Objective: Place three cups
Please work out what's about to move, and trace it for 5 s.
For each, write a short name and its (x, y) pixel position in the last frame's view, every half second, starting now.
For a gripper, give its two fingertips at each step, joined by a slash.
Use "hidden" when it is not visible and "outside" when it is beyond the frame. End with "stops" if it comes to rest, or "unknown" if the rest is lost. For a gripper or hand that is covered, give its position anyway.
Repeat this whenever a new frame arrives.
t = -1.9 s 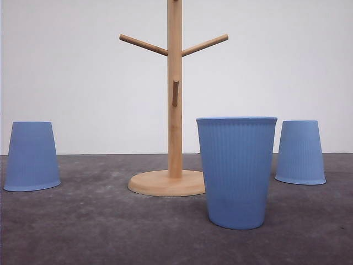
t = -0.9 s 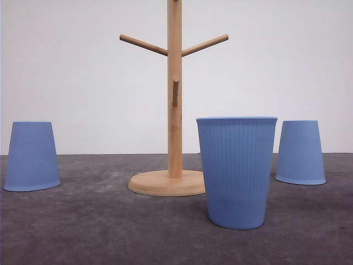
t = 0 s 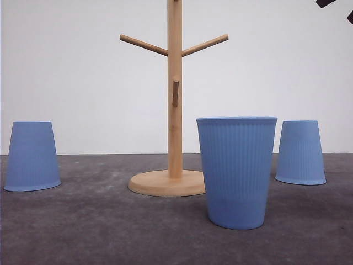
blue ribbed cup: (33, 157) (33, 157) (33, 157) (34, 157) (36, 142) (55, 79) (76, 35) (99, 40) (122, 50) (132, 56) (130, 59)
robot's left gripper: outside outside/(36, 113) (16, 152)/(55, 145) (24, 158)/(49, 155) (24, 151)/(45, 148) (48, 81)/(66, 67) (70, 32)/(80, 12) (96, 45)/(107, 25) (126, 60)/(136, 41) (127, 61)/(137, 43) (128, 73)/(143, 46)

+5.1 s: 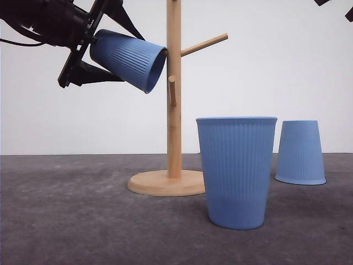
blue ribbed cup: (301, 153) (301, 153) (301, 153) (301, 153) (301, 153) (300, 138) (299, 100) (280, 45) (260, 24) (237, 34) (222, 49)
robot's left gripper: (130, 75)/(145, 47) (121, 75)/(140, 44) (63, 57)/(91, 25) outside/(19, 66) outside/(3, 49) outside/(1, 50) outside outside/(1, 50) stops
robot's right gripper: (317, 2)/(341, 17) (317, 2)/(341, 17) (317, 3)/(342, 19) (325, 32)/outside (302, 119)/(343, 130) (281, 155)/(308, 160) (286, 118)/(306, 125) (265, 21)/(276, 42) (256, 1)/(264, 25) (229, 18)/(237, 41) (212, 31)/(222, 57)

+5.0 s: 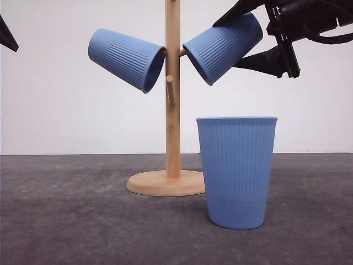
blue ribbed cup: (222, 49) (218, 50) (218, 56) (218, 57) (218, 57) (218, 57) hidden (218, 57) stops
blue ribbed cup: (237, 171) (237, 171) (237, 171) (237, 171) (237, 171) (242, 130) (194, 45) (167, 8) (160, 2) (157, 0) (157, 0)
robot's left gripper: outside/(1, 49) outside/(1, 49) outside/(1, 49) outside/(4, 44) outside/(6, 42) outside/(8, 41) (57, 77)/outside (154, 57)/outside (202, 39)/outside (205, 4)/outside outside
robot's right gripper: (212, 31)/(222, 57) (206, 25)/(219, 62) (223, 33)/(241, 71) (241, 75)/(270, 109) (244, 148)/(262, 156) (250, 144)/(250, 144) (202, 78)/(202, 78) (187, 38)/(187, 38) outside (174, 1)/(174, 1) outside

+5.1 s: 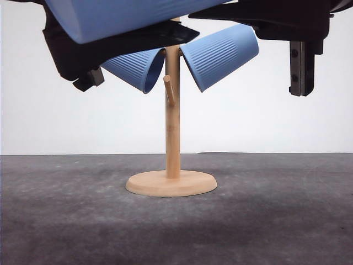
blue ribbed cup: (157, 0) (157, 0) (149, 41) (135, 47) (147, 74) (160, 97) (161, 103) (166, 105) (164, 105) (166, 104) (171, 104)
robot's left gripper: outside (203, 7)/outside (177, 82)/(199, 28) (159, 68)/(171, 35) (174, 98)/(181, 69) (185, 117)/(189, 92) (178, 126)/(184, 87) (183, 121)/(190, 77) (184, 102)/(193, 55) (122, 53)/(144, 2) (6, 28)/(19, 14)
robot's right gripper: outside/(175, 2) (210, 11)/(218, 52) (266, 40)/(273, 69) (267, 41)/(273, 69) (268, 41)/(274, 70) (268, 41)/(274, 70) (268, 42)/(275, 70) (269, 42)/(275, 71) (269, 42)/(275, 71) (269, 42)/(276, 71) (275, 70)/(285, 94)

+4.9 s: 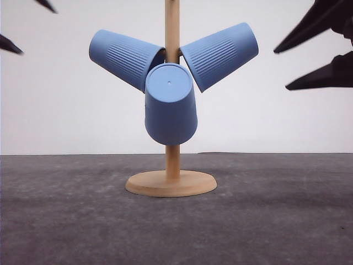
robot's left gripper: (19, 35)/(36, 14) outside outside outside outside outside stops
robot's right gripper: (272, 60)/(281, 86) (352, 131)/(352, 131) outside outside outside outside outside outside outside outside outside

